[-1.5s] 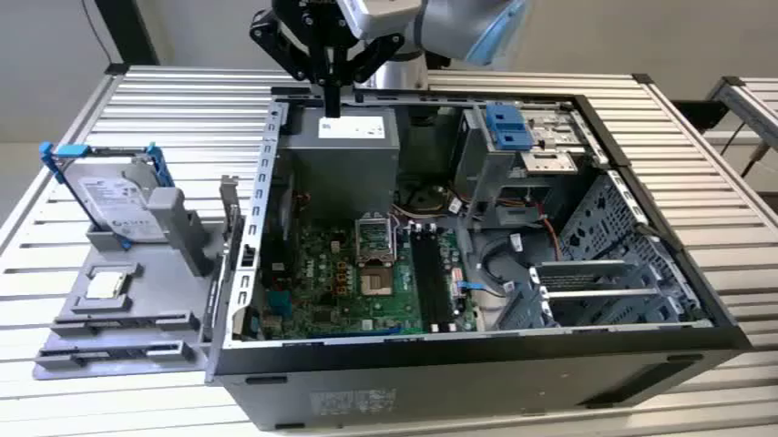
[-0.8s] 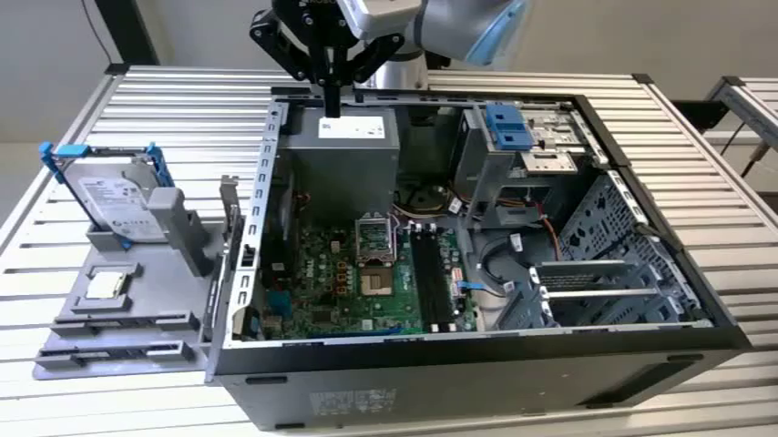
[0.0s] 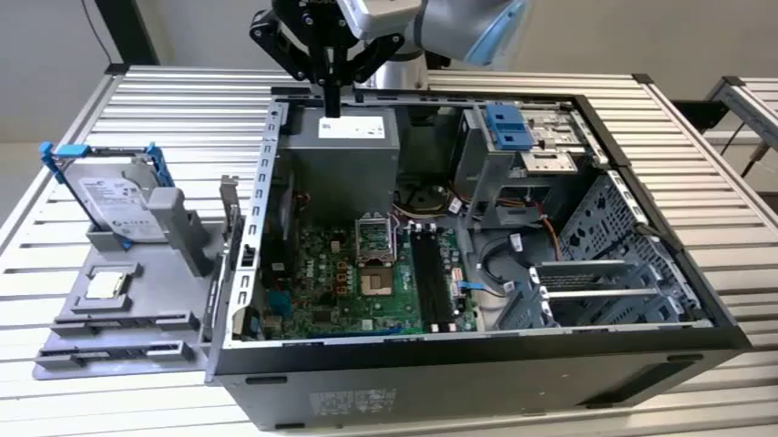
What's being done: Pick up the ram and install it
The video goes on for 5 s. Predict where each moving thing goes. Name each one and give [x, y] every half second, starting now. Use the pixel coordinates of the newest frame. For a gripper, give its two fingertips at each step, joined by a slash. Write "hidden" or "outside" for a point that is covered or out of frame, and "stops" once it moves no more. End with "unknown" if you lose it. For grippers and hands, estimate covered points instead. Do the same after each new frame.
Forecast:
robot gripper: [329, 117]/[337, 117] [318, 117]/[326, 117] [307, 117]/[315, 117] [296, 117]/[304, 117] [288, 117]/[295, 117] [279, 117]/[287, 117] [270, 116]/[277, 116] [260, 116]/[267, 116] [250, 116]/[257, 116] [240, 116]/[247, 116] [230, 115]/[238, 115]

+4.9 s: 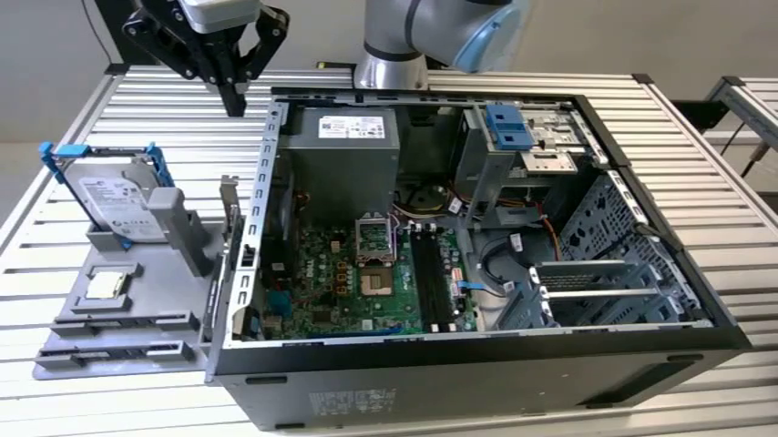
robot gripper: [232, 115]/[239, 115] [222, 115]/[230, 115] [213, 115]/[221, 115] [199, 115]/[208, 115] [180, 115]/[189, 115] [162, 115]/[170, 115] [144, 115]/[152, 115] [126, 115]/[134, 115] [108, 115]/[116, 115] [90, 115]/[98, 115] [72, 115]/[80, 115]

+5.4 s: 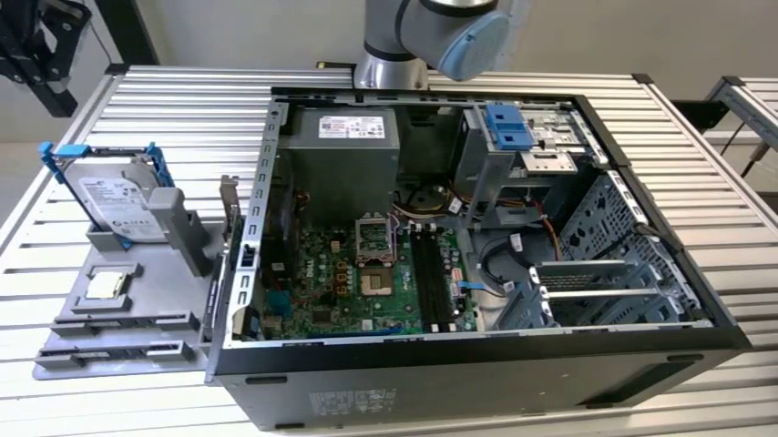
robot gripper: [57, 115]/[67, 115] [45, 115]/[55, 115] [42, 116]/[51, 116] [44, 117]/[52, 117] [38, 124]/[48, 124] [33, 132]/[43, 132] [28, 139]/[38, 139] [23, 146]/[33, 146] [17, 155]/[27, 155] [12, 163]/[21, 163] [6, 172]/[16, 172]

